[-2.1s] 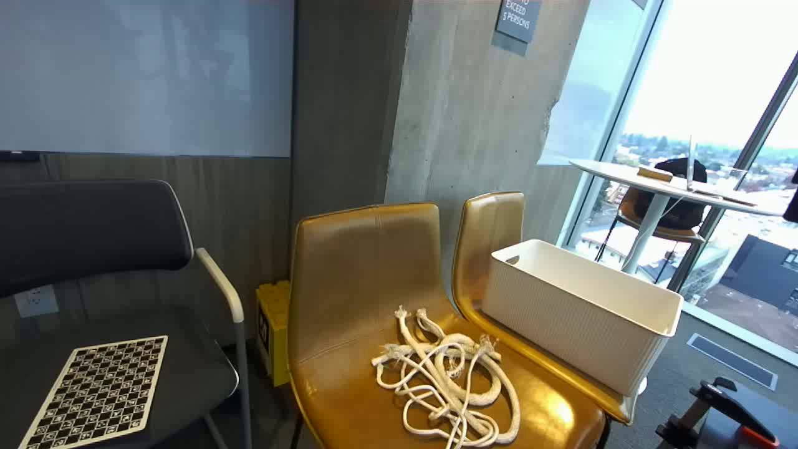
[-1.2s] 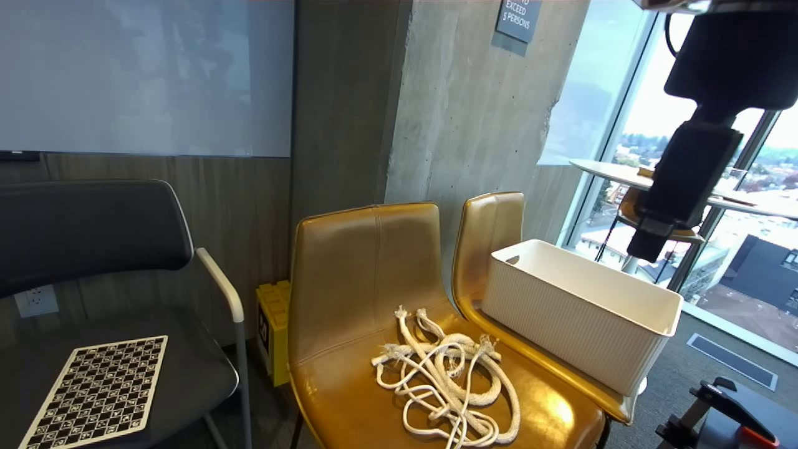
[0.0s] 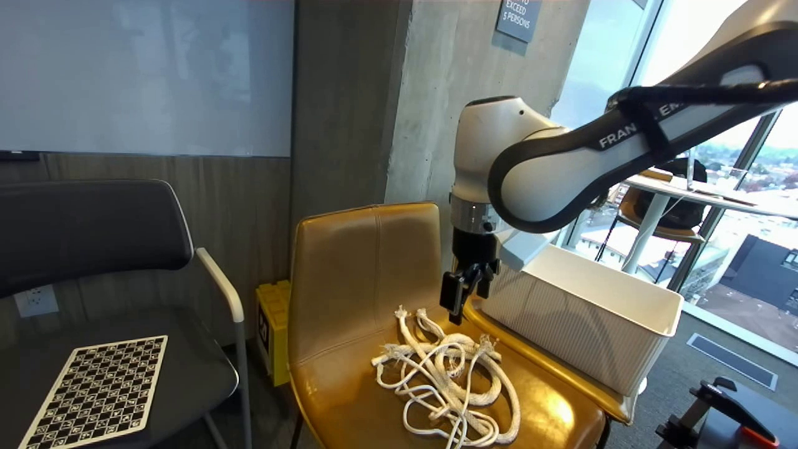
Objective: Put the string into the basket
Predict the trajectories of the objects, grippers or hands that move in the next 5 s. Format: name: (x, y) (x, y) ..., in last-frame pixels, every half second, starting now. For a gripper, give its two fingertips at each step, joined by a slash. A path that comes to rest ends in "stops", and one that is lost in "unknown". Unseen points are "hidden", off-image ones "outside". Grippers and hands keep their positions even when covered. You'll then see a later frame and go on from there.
thick white rope: (461, 372) (461, 372) (461, 372) (463, 371) (464, 370) (456, 362) (442, 350) (450, 310) (484, 240) (566, 167) (651, 140)
thin white string: (434, 394) (434, 394) (434, 394) (435, 395) (437, 396) (434, 397) (427, 398) (427, 392) (433, 377) (441, 378) (443, 379)
gripper: (481, 296)/(456, 321) (472, 319)/(449, 345) (477, 316)/(456, 343) (489, 329)/(470, 357) (488, 343)/(475, 367) (480, 349)/(477, 353) (453, 333)/(450, 336) (463, 261)/(460, 264) (511, 170)/(507, 171) (601, 68)/(597, 69) outside

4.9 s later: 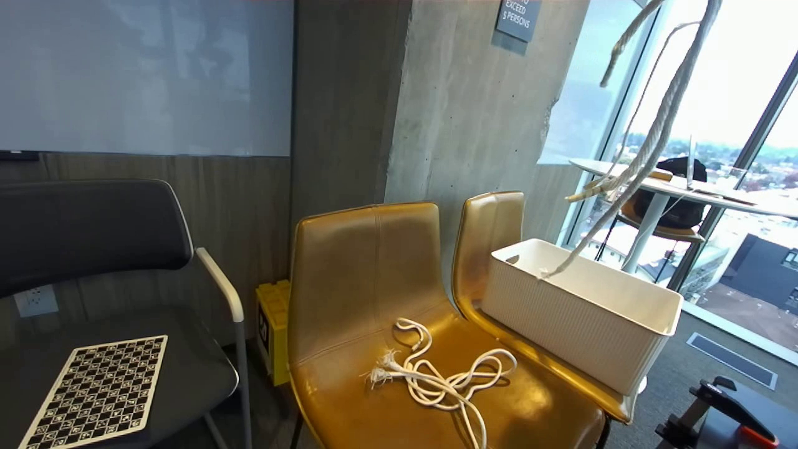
thick white rope: (645, 137) (683, 159) (645, 207) (627, 237) (615, 246) hidden hidden hidden hidden hidden hidden
gripper: outside (723, 62)/(720, 62) (670, 149)/(667, 149) (635, 199)/(633, 200) (624, 205)/(622, 206) (619, 199)/(610, 207) (595, 227)/(589, 242) (551, 278)/(553, 305) (493, 324)/(490, 364) (464, 342)/(456, 380) (455, 372)/(446, 410)

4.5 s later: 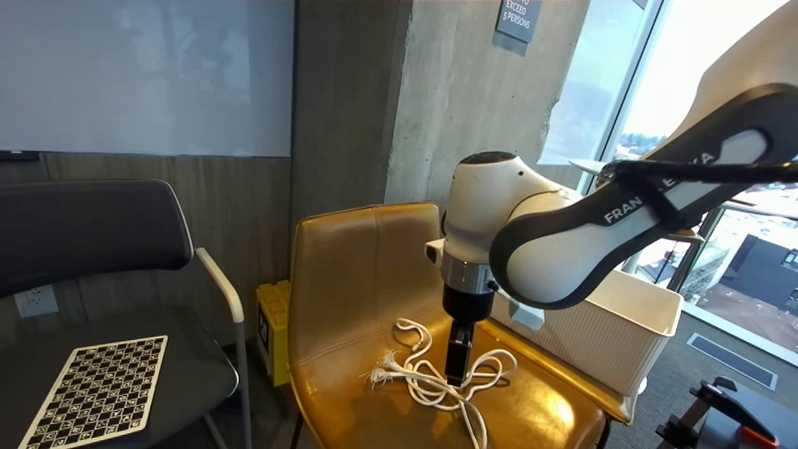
thin white string: (443, 379) (442, 381) (441, 383) (442, 378) (447, 337) (479, 266) (549, 206) (638, 161) (679, 180) (677, 219) (640, 215)
gripper: (462, 344)/(454, 382) (455, 373)/(446, 411) (452, 389)/(445, 420) (453, 403)/(451, 410) (456, 334)/(456, 334) (491, 234)/(491, 234) (570, 157)/(570, 157) (665, 119)/(665, 119) (706, 143)/(706, 143) (695, 203)/(695, 203) (638, 187)/(638, 187)

